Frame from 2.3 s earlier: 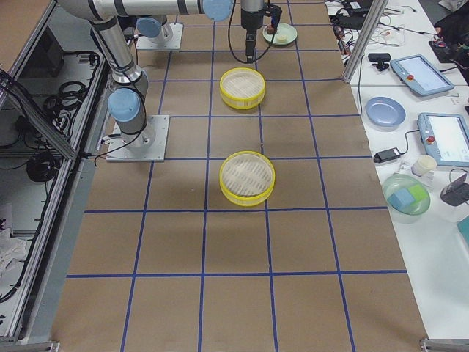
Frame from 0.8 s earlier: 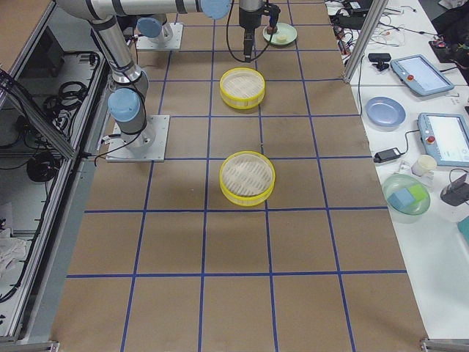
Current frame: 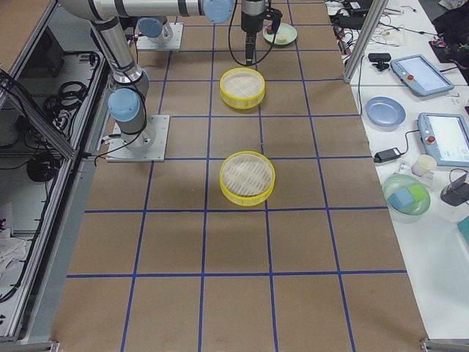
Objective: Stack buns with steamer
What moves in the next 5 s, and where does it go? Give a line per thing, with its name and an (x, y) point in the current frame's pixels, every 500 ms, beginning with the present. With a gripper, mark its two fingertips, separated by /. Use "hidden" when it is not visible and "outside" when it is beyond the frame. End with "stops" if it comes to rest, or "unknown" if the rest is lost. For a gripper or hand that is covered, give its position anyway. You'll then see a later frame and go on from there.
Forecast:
yellow steamer tray: (247, 178) (247, 178) (247, 178) (247, 178) (247, 178) (247, 178) (248, 178) (248, 162) (249, 141) (250, 121) (249, 105)
robot's left gripper: outside outside (275, 11)/(275, 19) (280, 26)/(281, 33) (282, 33)/(284, 39) (282, 38)/(283, 40) (283, 32)/(283, 33) (279, 28)/(279, 28) (269, 44)/(269, 44) (249, 64)/(249, 64) (240, 70)/(240, 71)
robot's right gripper: (251, 52)/(249, 65) (255, 64)/(255, 78) (257, 90)/(259, 108) (256, 112)/(259, 130) (253, 146)/(257, 165) (253, 184)/(257, 201) (255, 196)/(256, 202) (257, 198)/(257, 199) (255, 179)/(255, 180) (252, 139)/(253, 141) (247, 119)/(247, 120)

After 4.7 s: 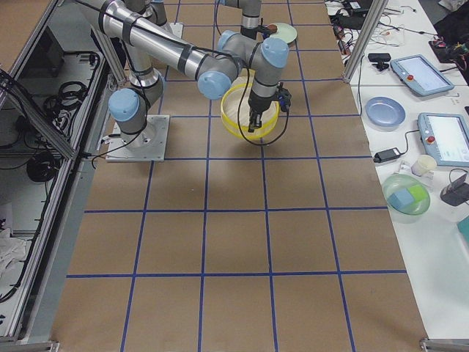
yellow steamer tray: (249, 111) (248, 102) (248, 92) (248, 88) (248, 83) (246, 78) (243, 77) stops
robot's left gripper: (244, 67)/(245, 67) (240, 71)/(240, 73) (241, 66)/(242, 73) (242, 64)/(243, 72) (260, 38)/(262, 46) (270, 14)/(270, 23) (275, 13)/(276, 21) (276, 19)/(277, 28) (275, 24)/(276, 32) (274, 26)/(275, 33) (275, 30)/(275, 31)
robot's right gripper: (251, 130)/(251, 131) (247, 115)/(247, 117) (249, 108)/(249, 109) (248, 104)/(248, 106) (248, 96)/(248, 98) (245, 88)/(245, 89) (243, 88)/(243, 89) (241, 91)/(241, 92) (241, 91)/(241, 92) (241, 91)/(241, 92) (243, 85)/(243, 93)

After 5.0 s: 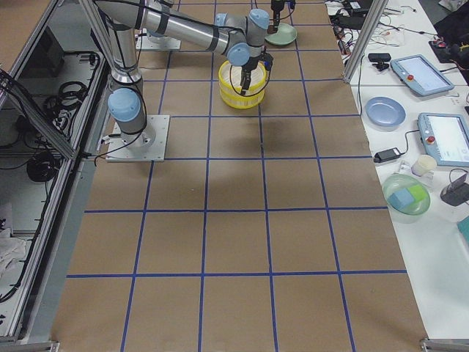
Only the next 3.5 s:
brown bun: (272, 29) (275, 25) (270, 34) (259, 50) (250, 57) (241, 64) (238, 67) (238, 66)
robot's left gripper: (275, 30)/(275, 31) (279, 25)/(280, 26) (279, 31)/(279, 31) (261, 53)/(261, 53) (245, 64)/(245, 65) (242, 62)/(244, 66) (246, 47)/(248, 54) (257, 6)/(258, 14)
robot's right gripper: (242, 86)/(242, 93) (251, 62)/(251, 74) (250, 35)/(250, 46) stops

